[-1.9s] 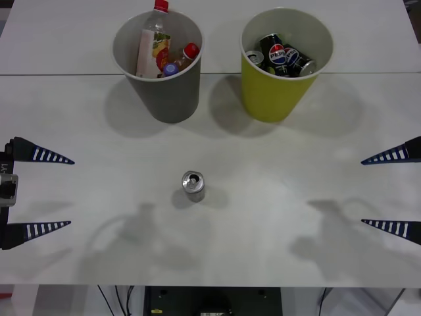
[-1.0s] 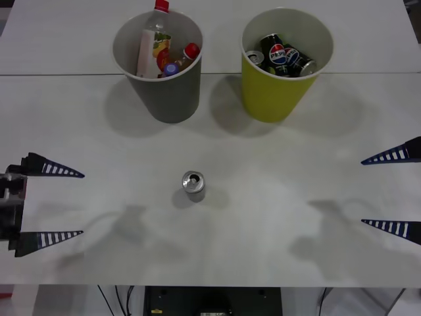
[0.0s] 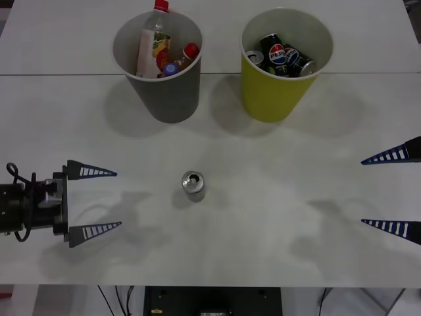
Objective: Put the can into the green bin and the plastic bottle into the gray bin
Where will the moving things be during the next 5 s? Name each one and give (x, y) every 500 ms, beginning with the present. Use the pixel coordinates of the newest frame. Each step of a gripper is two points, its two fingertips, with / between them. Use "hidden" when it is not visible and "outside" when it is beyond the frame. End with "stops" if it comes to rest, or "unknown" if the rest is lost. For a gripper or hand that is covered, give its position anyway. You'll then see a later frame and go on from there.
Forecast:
slim dark soda can with silver top: (194, 186) (194, 186) (194, 186) (194, 186) (194, 186) (194, 186) (195, 186) (187, 182) (184, 170) (188, 149) (203, 100)
robot's left gripper: (121, 222)/(116, 178) (152, 218)/(143, 176) (175, 211)/(163, 171) (195, 207)/(181, 169) (208, 205)/(195, 167) (211, 197)/(200, 170) (207, 185)/(206, 182) (199, 181)/(198, 178) (193, 171)/(192, 169) (198, 155)/(197, 152) (209, 107)/(207, 105)

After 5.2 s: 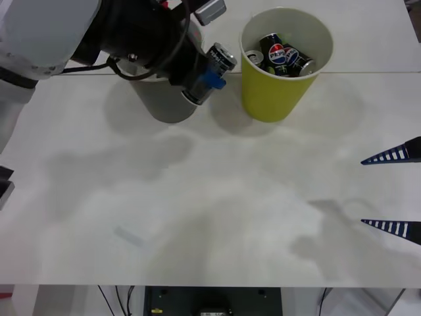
slim dark soda can with silver top: (209, 74) (243, 27) (277, 11) (285, 25) (282, 71) stops
robot's left gripper: (218, 80)/(216, 78) (250, 27)/(248, 25) (286, 2)/(283, 0) (303, 8)/outside (298, 22)/outside (249, 42)/(226, 6) (200, 69)/(183, 26) (148, 116)/(142, 67) (117, 166)/(118, 112) (103, 198)/(107, 142) (101, 221)/(104, 164)

